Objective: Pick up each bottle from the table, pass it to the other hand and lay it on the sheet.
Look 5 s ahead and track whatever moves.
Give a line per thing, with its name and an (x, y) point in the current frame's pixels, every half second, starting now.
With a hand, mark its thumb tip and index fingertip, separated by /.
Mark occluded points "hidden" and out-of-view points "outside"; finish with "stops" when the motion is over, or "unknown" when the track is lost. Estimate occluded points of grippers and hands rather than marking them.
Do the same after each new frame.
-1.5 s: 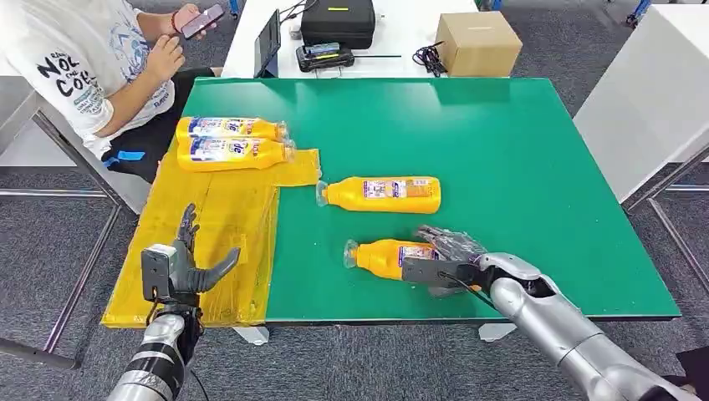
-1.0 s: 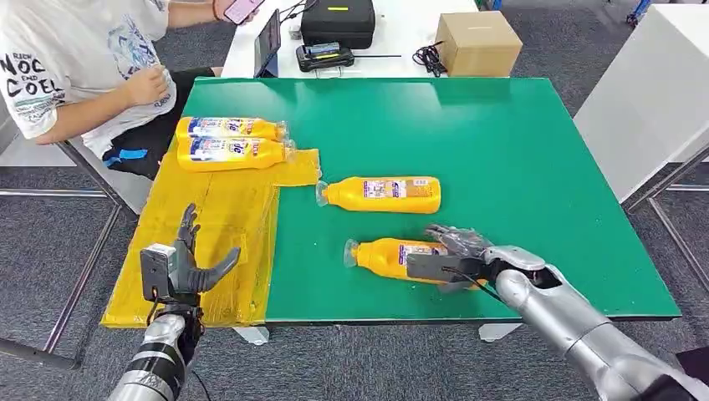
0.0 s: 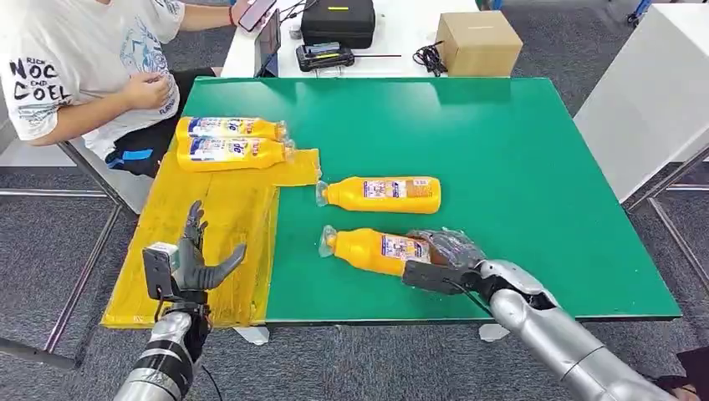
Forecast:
orange detergent bottle: (390, 253) (386, 246) (382, 239) (378, 231) (350, 224) (297, 258) (287, 268) (268, 258) (250, 248) (226, 231) (187, 197)
left robot hand: (244, 246)/(198, 202) (259, 252)/(221, 200) (273, 258)/(244, 198) (288, 264)/(267, 196) (307, 281)/(295, 207) (309, 284)/(297, 212) (307, 284)/(292, 210) (289, 267)/(271, 207) (270, 250)/(250, 203) (246, 231)/(224, 193) (206, 214)/(193, 168)
right robot hand: (424, 284)/(409, 234) (408, 281)/(408, 232) (392, 279)/(407, 231) (376, 277)/(405, 229) (353, 269)/(380, 220) (316, 307)/(328, 250) (305, 316)/(317, 260) (313, 306)/(328, 241) (320, 296)/(340, 222) (340, 286)/(360, 201) (390, 279)/(401, 174)

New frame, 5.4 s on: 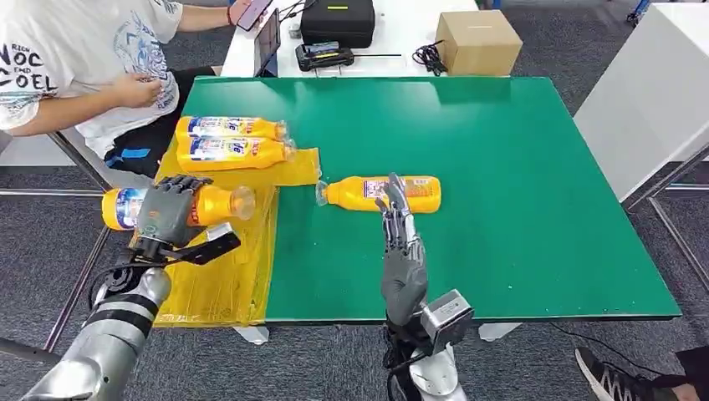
orange detergent bottle: (175, 207) (193, 240) (197, 240) (202, 240) (202, 242) (202, 244) (225, 177) stops
orange detergent bottle: (381, 194) (381, 194) (384, 225) (387, 257) stops
left robot hand: (195, 230)/(211, 181) (216, 255)/(229, 220) (222, 250)/(238, 216) (227, 246)/(246, 212) (230, 235)/(224, 187) (234, 224)/(202, 162) (179, 187)/(112, 137) (193, 228)/(136, 182) (212, 241)/(164, 192) (225, 239)/(182, 189) (228, 237)/(187, 187)
right robot hand: (387, 280)/(393, 174) (376, 282)/(373, 183) (370, 286)/(365, 185) (364, 290)/(357, 187) (362, 292)/(354, 192) (360, 294)/(351, 197) (333, 267)/(373, 196) (387, 269)/(406, 200) (393, 273)/(394, 211) (393, 276)/(382, 220) (410, 278)/(391, 228)
human hand on the left: (151, 76)/(161, 83) (197, 58)/(202, 69) (277, 156)/(273, 173) (357, 255)/(345, 278) (258, 231)/(244, 265) (158, 207)/(144, 253) (184, 161)/(189, 176) (158, 161)/(166, 185) (142, 173)/(140, 192) (155, 174)/(152, 187) (155, 172)/(152, 185)

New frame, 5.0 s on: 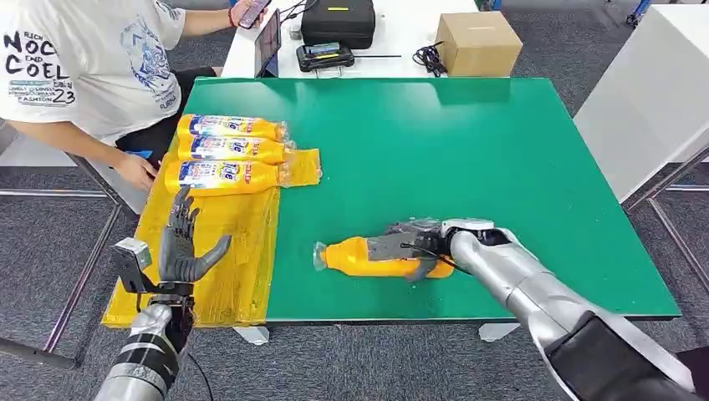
orange detergent bottle: (387, 257) (378, 252) (369, 247) (384, 224) (436, 175) (422, 203) (342, 220) (320, 219) (290, 231) (278, 245) (271, 255)
left robot hand: (228, 237)/(187, 187) (231, 237)/(190, 188) (233, 238)/(192, 190) (232, 240)/(191, 194) (226, 246)/(183, 202) (257, 254)/(232, 198) (299, 268)/(288, 197) (311, 286)/(296, 215) (302, 282)/(282, 216) (294, 274)/(278, 203) (290, 267)/(281, 200)
right robot hand: (410, 278)/(391, 228) (405, 275)/(389, 227) (400, 273)/(386, 226) (399, 257)/(406, 216) (405, 219)/(461, 194) (397, 243)/(449, 215) (331, 263)/(373, 225) (314, 267)/(352, 224) (295, 284)/(328, 234) (284, 300)/(314, 249) (278, 311)/(308, 259)
human hand on the right: (251, 2)/(266, 12) (251, 2)/(266, 12) (251, 2)/(266, 12) (251, 2)/(266, 12) (251, 2)/(266, 12) (251, 2)/(266, 12) (251, 2)/(266, 12) (250, 2)/(266, 11) (251, 2)/(266, 11) (238, 2)/(255, 10) (223, 1)/(241, 8)

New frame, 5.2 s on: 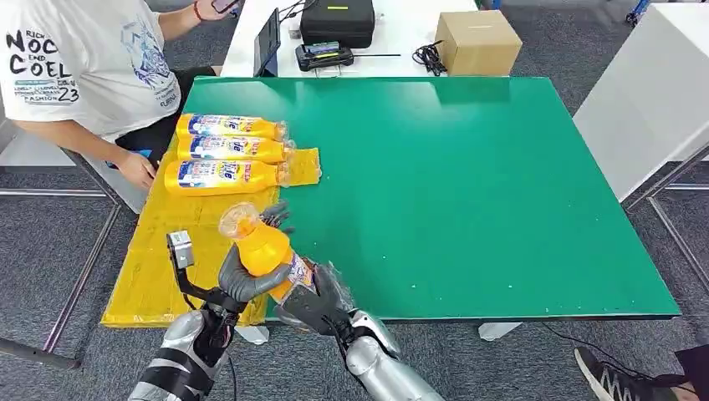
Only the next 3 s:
orange detergent bottle: (270, 255) (272, 254) (244, 235) (193, 213) (167, 210) (172, 222) (193, 248)
left robot hand: (289, 267)/(284, 204) (293, 268)/(284, 214) (259, 231)/(239, 189) (215, 207)/(187, 173) (202, 227)/(202, 174) (205, 242)/(217, 192) (225, 267)/(241, 226)
right robot hand: (277, 311)/(309, 260) (282, 309)/(310, 255) (308, 274)/(335, 210) (368, 257)/(378, 171) (413, 263)/(423, 152) (415, 262)/(422, 152) (405, 258)/(403, 159)

